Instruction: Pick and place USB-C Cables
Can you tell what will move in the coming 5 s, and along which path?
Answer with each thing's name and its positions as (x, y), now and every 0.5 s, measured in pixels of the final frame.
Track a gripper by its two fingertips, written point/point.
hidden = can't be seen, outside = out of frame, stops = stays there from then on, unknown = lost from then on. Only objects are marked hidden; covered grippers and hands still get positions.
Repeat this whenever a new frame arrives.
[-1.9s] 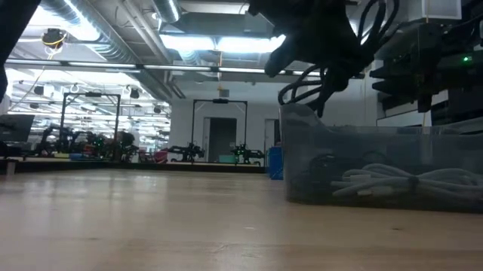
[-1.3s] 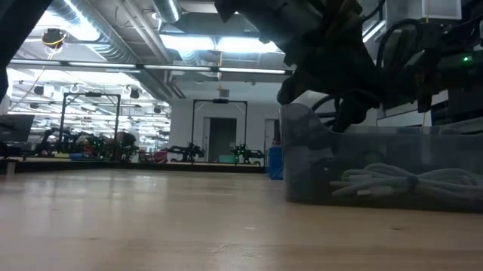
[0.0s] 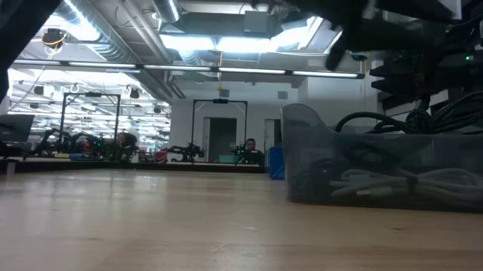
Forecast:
black braided cable bundle: (416, 123) (414, 123) (411, 125) (411, 126) (401, 132) (386, 142) stops
left gripper: (424, 42)/(453, 17) (429, 97)/(453, 76) (407, 117)/(433, 99) (415, 105)/(441, 87) (428, 105)/(452, 88) (410, 94)/(430, 77) (395, 41)/(411, 19) outside (146, 26)/(142, 11) (130, 40)/(123, 26) (117, 54)/(108, 40)

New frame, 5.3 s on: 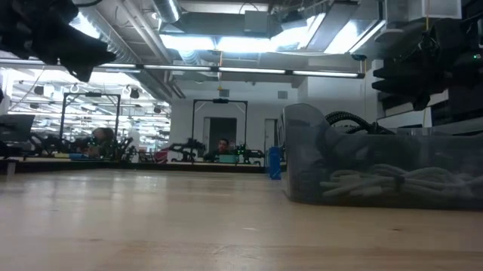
left gripper: (116, 57)/(108, 44) (124, 66)/(113, 52) stops

